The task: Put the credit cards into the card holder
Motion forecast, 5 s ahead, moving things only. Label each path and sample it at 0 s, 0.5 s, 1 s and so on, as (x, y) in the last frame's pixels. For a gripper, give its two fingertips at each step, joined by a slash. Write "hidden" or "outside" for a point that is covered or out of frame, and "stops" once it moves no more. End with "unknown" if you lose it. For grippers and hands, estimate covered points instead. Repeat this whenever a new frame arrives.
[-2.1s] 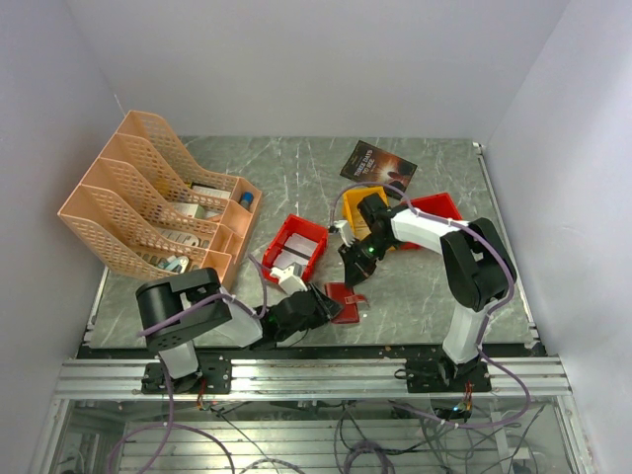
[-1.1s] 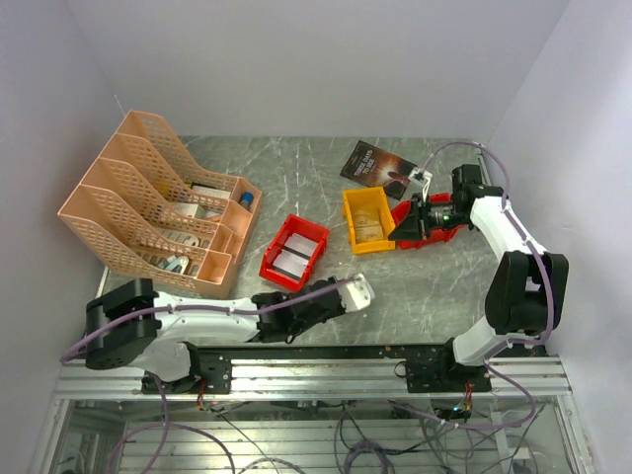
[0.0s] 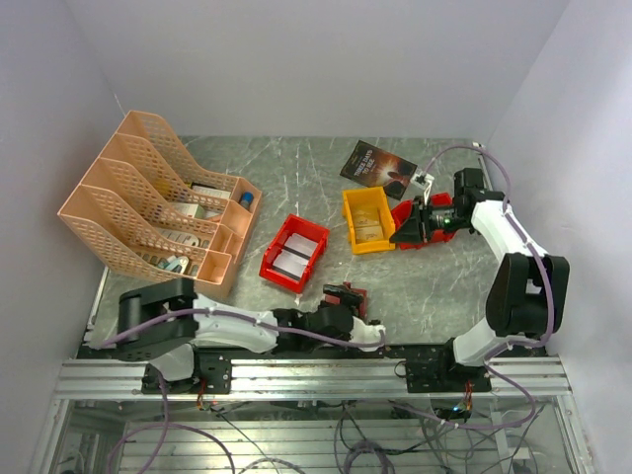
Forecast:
robot's left gripper: (345, 288)/(345, 319) (326, 291)/(346, 313) (328, 302)/(332, 304) (335, 301)/(336, 301) (336, 301)/(337, 301) (337, 302)/(338, 302) (336, 299)/(337, 300) (338, 299)/(338, 299) stops
robot's right gripper: (390, 239)/(392, 237) (376, 275)/(373, 240) (360, 288)/(354, 271) (351, 289)/(347, 278) (349, 289)/(346, 283) (347, 288)/(346, 286) (347, 289)/(346, 288) (348, 295)/(347, 294) (348, 298)/(348, 296) stops

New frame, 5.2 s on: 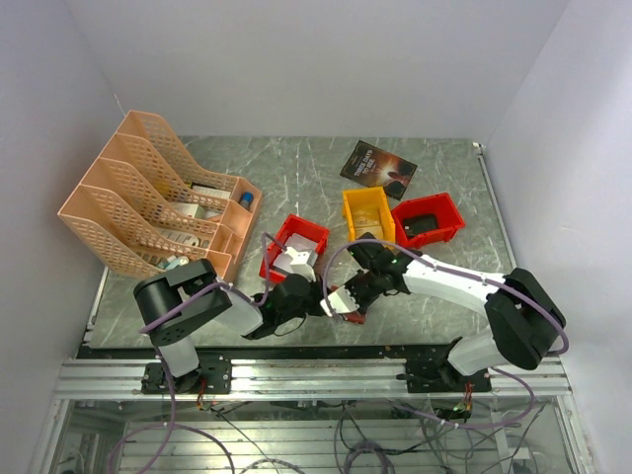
dark red leather card holder: (347, 305) (341, 308) (329, 310) stops
robot's left gripper: (341, 299)/(341, 299) (333, 299)/(333, 299) (309, 302)/(309, 302) (306, 308)/(306, 308) (312, 306)/(312, 306) stops
robot's right gripper: (349, 302)/(348, 301) (342, 302)/(342, 301) (320, 303)/(319, 302) (325, 308)/(321, 295) (326, 308)/(322, 299) (324, 303)/(322, 297) (325, 298)/(324, 295) stops

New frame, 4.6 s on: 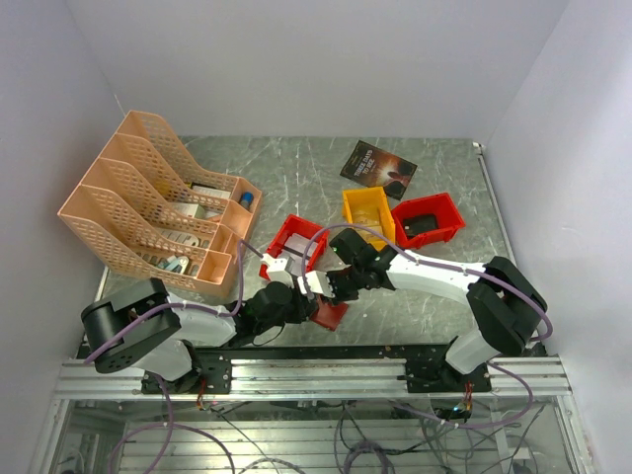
robot's left gripper: (317, 304)/(317, 304) (317, 304)/(317, 304) (318, 304)/(318, 304) (318, 304)/(318, 304) (318, 304)/(318, 304) (320, 300)/(320, 300) (325, 298)/(325, 298) (315, 291)/(315, 291) (297, 280)/(300, 281) (272, 241)/(303, 242) (265, 186)/(301, 189)
robot's right gripper: (328, 300)/(327, 298) (329, 299)/(328, 297) (330, 303)/(329, 301) (329, 304)/(329, 302) (329, 306)/(328, 305) (329, 307)/(328, 306) (329, 308)/(327, 305) (342, 305)/(337, 293) (347, 309)/(344, 302) (360, 243)/(363, 218) (387, 175)/(417, 147)

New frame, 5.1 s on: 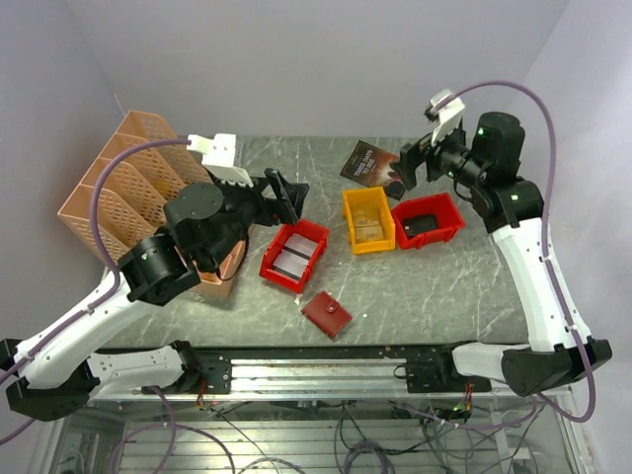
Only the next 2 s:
robot's left gripper: (269, 179)/(306, 184) (268, 166)/(306, 173) (265, 170)/(298, 180) stops
robot's right gripper: (391, 162)/(425, 138) (408, 128)/(449, 111) (414, 136)/(456, 119) stops

